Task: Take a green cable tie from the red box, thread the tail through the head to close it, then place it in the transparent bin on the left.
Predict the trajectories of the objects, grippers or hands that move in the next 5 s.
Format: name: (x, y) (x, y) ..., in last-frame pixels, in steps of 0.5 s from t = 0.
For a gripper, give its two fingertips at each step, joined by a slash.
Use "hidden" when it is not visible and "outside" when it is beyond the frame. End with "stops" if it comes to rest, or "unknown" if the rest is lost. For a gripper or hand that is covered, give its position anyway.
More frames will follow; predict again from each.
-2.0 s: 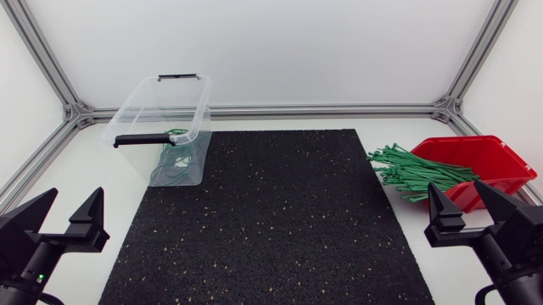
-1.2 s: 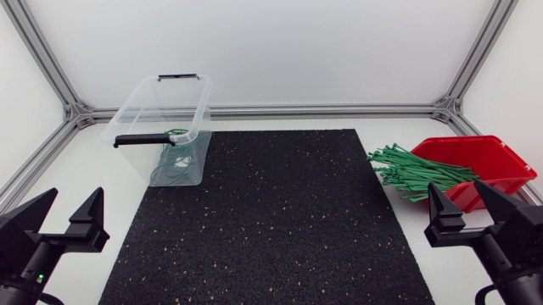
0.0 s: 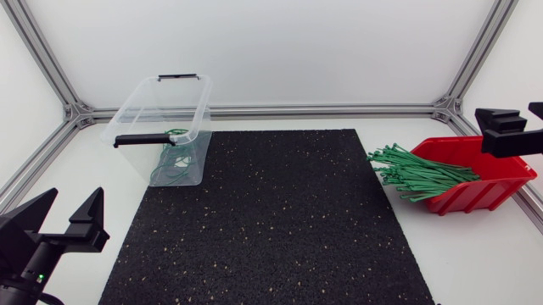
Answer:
robot's right gripper: (471, 112)/(532, 105) (446, 139)/(487, 118) (449, 179)/(460, 143) (455, 213)/(446, 174) (435, 220)/(427, 187) (424, 217)/(418, 193) (420, 212)/(416, 194) (416, 207)/(413, 196) (414, 207)/(413, 199) stops

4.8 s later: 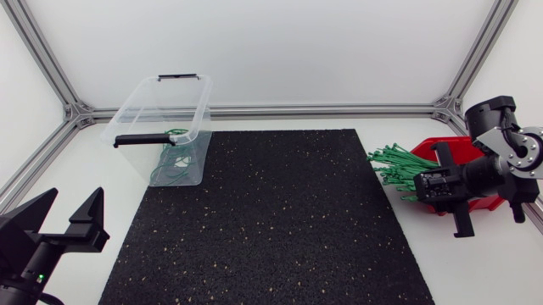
green cable tie: (441, 191) (441, 191) (440, 192) (440, 193) (440, 190) (442, 184) (442, 168) (429, 175) (406, 183) (380, 191) (350, 201)
robot's left gripper: (59, 190)/(107, 189) (59, 190)/(108, 189) (59, 190)/(108, 189) (59, 190)/(108, 189) (59, 190)/(108, 189) (59, 190)/(108, 189) (69, 189)/(116, 190) (75, 189)/(120, 192) (113, 184)/(147, 192) (139, 156)/(165, 176) (199, 164)/(222, 200)
robot's right gripper: (418, 202)/(417, 198) (417, 203)/(416, 199) (416, 203)/(415, 199) (415, 202)/(415, 201) (417, 203)/(417, 202) (416, 189)/(416, 189) (414, 156)/(414, 156) (398, 131)/(398, 131) (390, 121)/(390, 121) (359, 145)/(359, 145) (330, 149)/(330, 149)

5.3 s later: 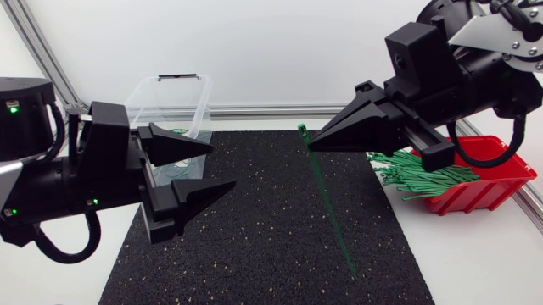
green cable tie: (327, 201) (312, 198) (301, 206) (296, 207) (292, 208) (288, 208) (288, 208) (284, 215) (279, 224) (273, 233) (273, 233)
robot's left gripper: (213, 149)/(237, 187) (238, 133)/(259, 168) (256, 134)/(273, 166) (260, 138)/(274, 166) (261, 139)/(274, 165) (263, 136)/(274, 158) (264, 138)/(275, 158) (268, 146)/(271, 152) (264, 143)/(266, 147) (229, 155)/(237, 169) (195, 158)/(209, 187)
robot's right gripper: (307, 149)/(307, 149) (293, 149)/(293, 149) (281, 160)/(281, 160) (271, 161)/(271, 161) (269, 160)/(269, 160) (268, 164)/(268, 164) (267, 162)/(267, 162) (266, 162)/(266, 159) (260, 174)/(261, 164) (248, 210)/(252, 198) (243, 201)/(248, 192)

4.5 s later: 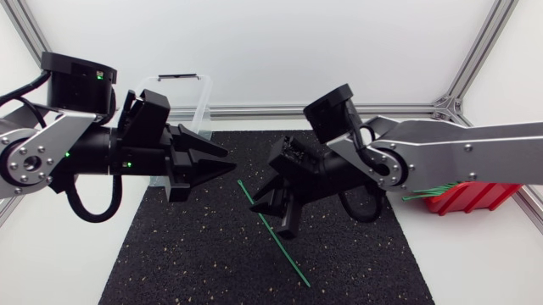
green cable tie: (273, 233) (273, 233) (273, 233) (274, 234) (279, 230) (292, 221) (302, 210) (300, 196) (292, 186) (284, 188) (280, 187)
robot's left gripper: (229, 155)/(237, 169) (195, 158)/(209, 187) (179, 158)/(196, 189) (174, 157)/(192, 189) (172, 158)/(189, 189) (171, 159)/(188, 190) (180, 160)/(197, 190) (215, 148)/(233, 160) (225, 143)/(246, 144) (230, 137)/(244, 134) (232, 134)/(241, 131)
robot's right gripper: (248, 210)/(252, 198) (243, 201)/(248, 192) (242, 198)/(247, 190) (239, 197)/(245, 190) (242, 197)/(245, 194) (254, 199)/(254, 198) (259, 175)/(260, 175) (260, 151)/(261, 150) (247, 139)/(247, 139) (238, 140)/(238, 139) (234, 143)/(234, 142)

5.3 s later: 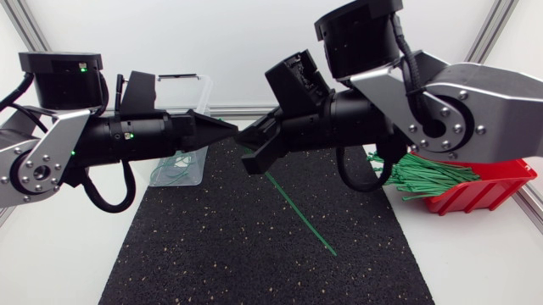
green cable tie: (277, 186) (274, 186) (264, 186) (253, 186) (244, 189) (241, 195) (239, 191) (237, 187) (239, 191) (240, 196) (240, 202)
robot's left gripper: (234, 133)/(239, 131) (238, 130)/(240, 130) (240, 133)/(240, 132) (224, 131)/(224, 131) (226, 141)/(226, 141) (222, 143)/(222, 143) (221, 148)/(222, 152) (215, 145)/(216, 151) (209, 136)/(210, 141) stops
robot's right gripper: (232, 139)/(233, 139) (229, 140)/(229, 139) (227, 143)/(230, 140) (234, 167)/(246, 152) (223, 193)/(231, 175) (225, 188)/(226, 186) (221, 188)/(221, 187) (226, 174)/(226, 174) (226, 178)/(226, 178) (223, 183)/(223, 183) (221, 186)/(221, 186)

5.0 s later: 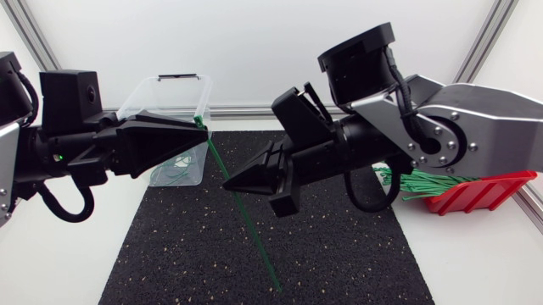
green cable tie: (240, 202) (240, 199) (238, 198) (236, 197) (234, 197) (235, 199) (233, 199) (230, 198) (223, 198) (213, 197) (207, 197)
robot's left gripper: (209, 133)/(209, 139) (211, 136)/(212, 141) (214, 132)/(215, 136) (216, 132)/(217, 135) (215, 126)/(215, 128) (214, 122)/(214, 123) (214, 122)/(214, 122) (215, 123)/(215, 123) (209, 119)/(209, 119) (198, 121)/(198, 121) (200, 130)/(200, 130)
robot's right gripper: (221, 186)/(221, 186) (221, 184)/(221, 184) (216, 179)/(216, 179) (217, 174)/(217, 174) (216, 175)/(216, 175) (216, 176)/(216, 176) (215, 176)/(215, 176) (211, 181)/(211, 181) (220, 187)/(229, 178) (257, 176)/(272, 153) (278, 184)/(294, 147)

